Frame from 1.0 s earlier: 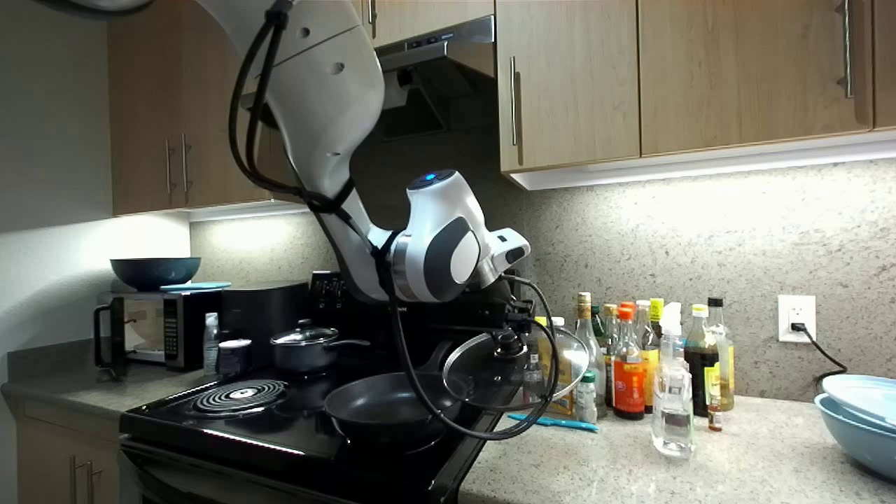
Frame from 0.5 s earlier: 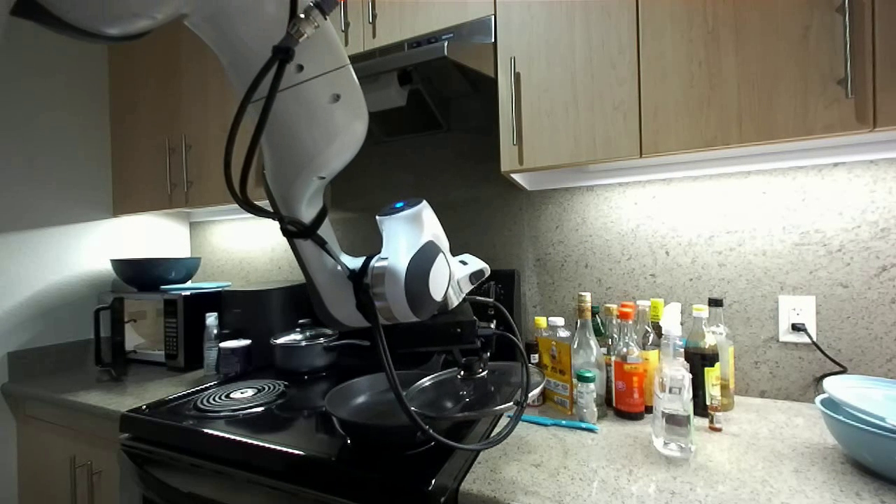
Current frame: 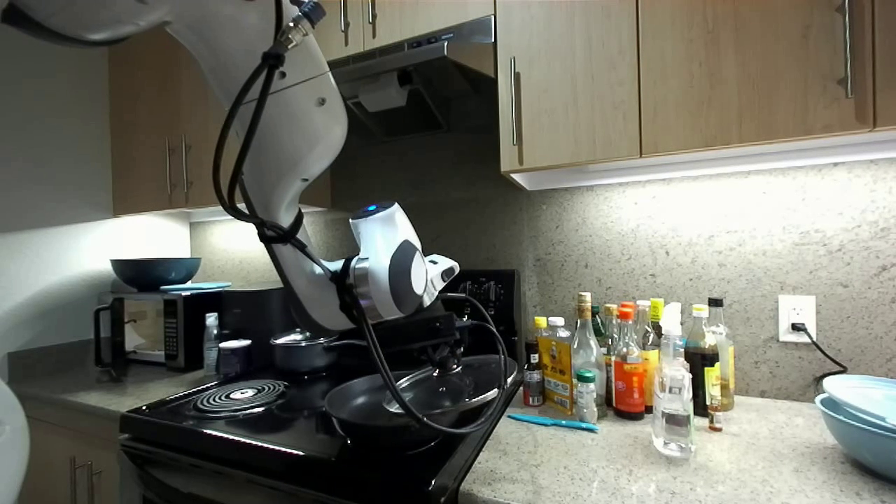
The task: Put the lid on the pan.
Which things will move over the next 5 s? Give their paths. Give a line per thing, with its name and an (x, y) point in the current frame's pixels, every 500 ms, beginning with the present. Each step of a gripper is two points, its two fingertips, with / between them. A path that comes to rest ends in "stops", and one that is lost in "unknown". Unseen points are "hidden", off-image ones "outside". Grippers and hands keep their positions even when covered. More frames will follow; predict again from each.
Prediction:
glass lid with black knob: (451, 384) (440, 384) (416, 385) (415, 385) (420, 386) (424, 386) (425, 386) (414, 385) (404, 385) stops
black frying pan: (393, 405) (393, 405) (393, 405) (395, 404) (405, 402) (414, 399) (419, 398) (411, 398) (403, 399) stops
gripper: (457, 359)/(435, 363) (446, 360)/(424, 364) (425, 362)/(403, 365) (419, 363)/(398, 365) (411, 364)/(390, 365) (440, 364)/(419, 363) (438, 364)/(418, 363) (422, 364)/(401, 363) (418, 364)/(388, 364) (432, 327)/(394, 332) (439, 306)/(400, 313)

